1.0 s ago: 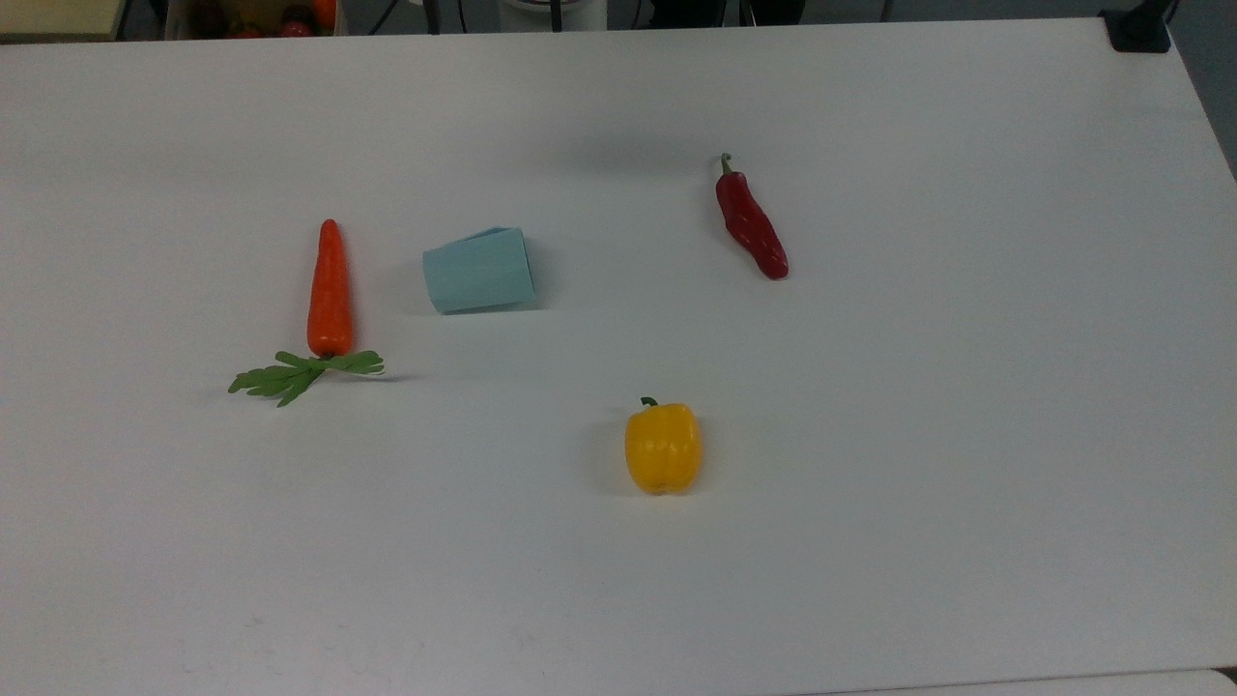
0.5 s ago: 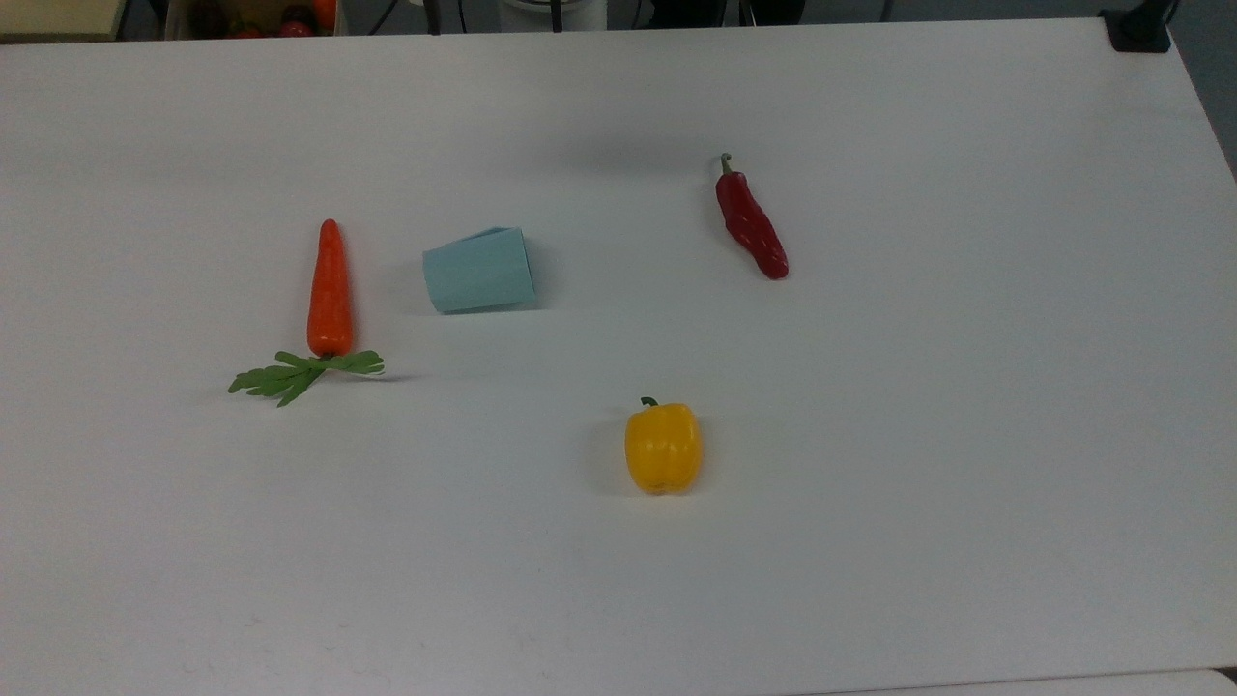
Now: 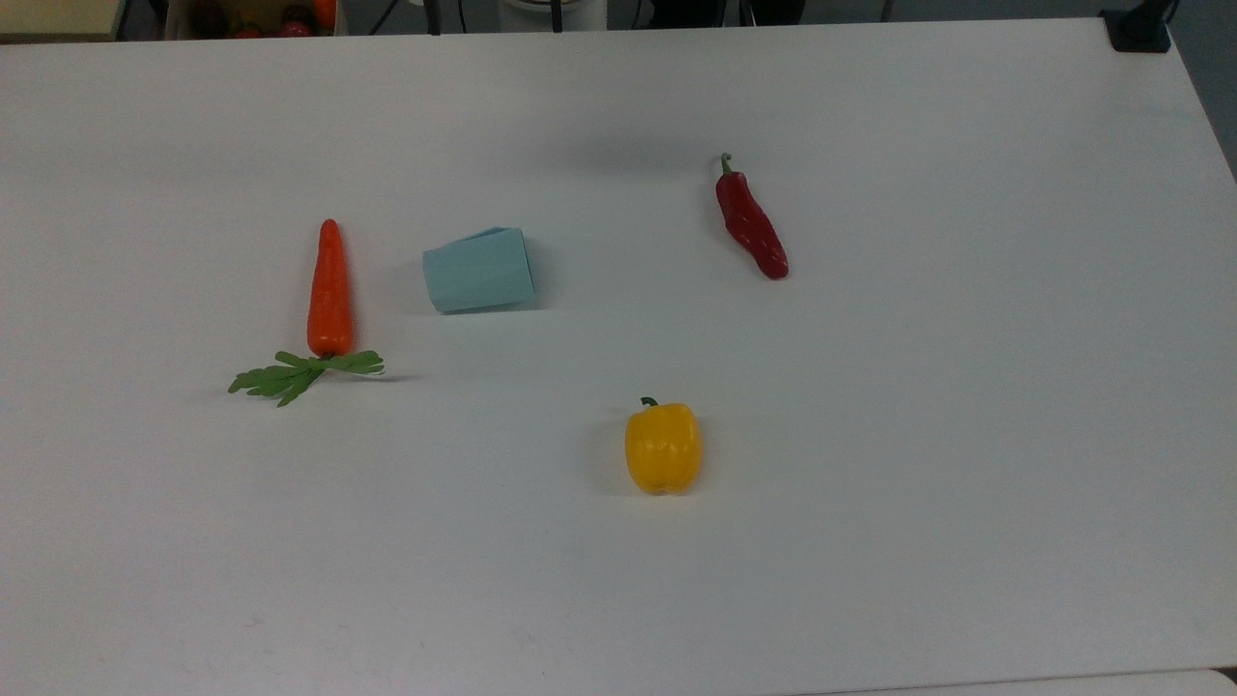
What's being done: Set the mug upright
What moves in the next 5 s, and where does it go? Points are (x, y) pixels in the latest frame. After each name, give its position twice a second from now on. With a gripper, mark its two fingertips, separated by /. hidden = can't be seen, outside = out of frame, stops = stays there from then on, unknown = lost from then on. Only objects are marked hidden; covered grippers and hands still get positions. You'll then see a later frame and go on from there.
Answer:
light blue hexagonal mug: (479, 271) (479, 271) (479, 271) (479, 271) (479, 271) (479, 271) (479, 271) (474, 271) (465, 269) (479, 254) (518, 232)
gripper: (441, 29)/(550, 27) (442, 30)/(551, 28) (448, 39)/(556, 36) (491, 99)/(596, 96) (522, 156)/(617, 161) (511, 210)/(595, 225) (482, 245)/(556, 263) (446, 246)/(516, 264) (424, 257)/(472, 268) (432, 257)/(442, 260) (466, 240)/(473, 242)

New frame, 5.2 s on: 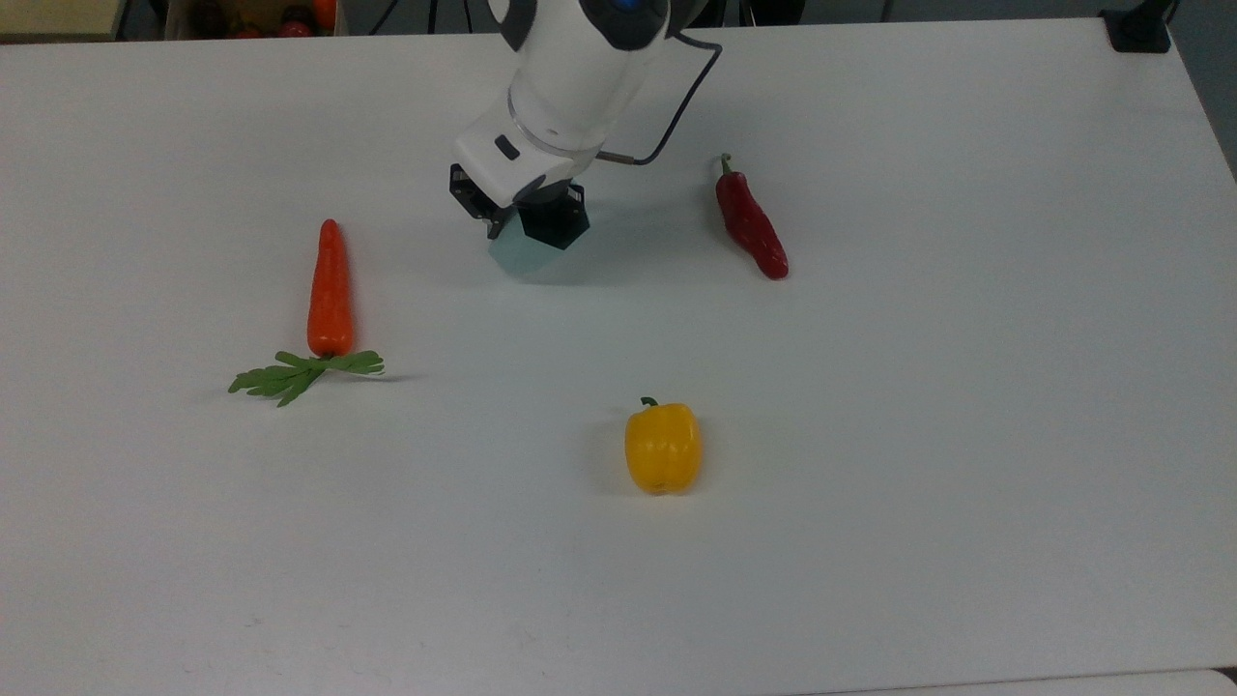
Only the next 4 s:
light blue hexagonal mug: (535, 222) (517, 231) (479, 293) (492, 315) (509, 329) stops
gripper: (495, 232)/(502, 233) (494, 244)/(501, 243) (435, 316)/(442, 315) (470, 343)/(477, 341) (478, 357)/(490, 354) (452, 360)/(521, 340) (441, 215)/(536, 186) outside outside

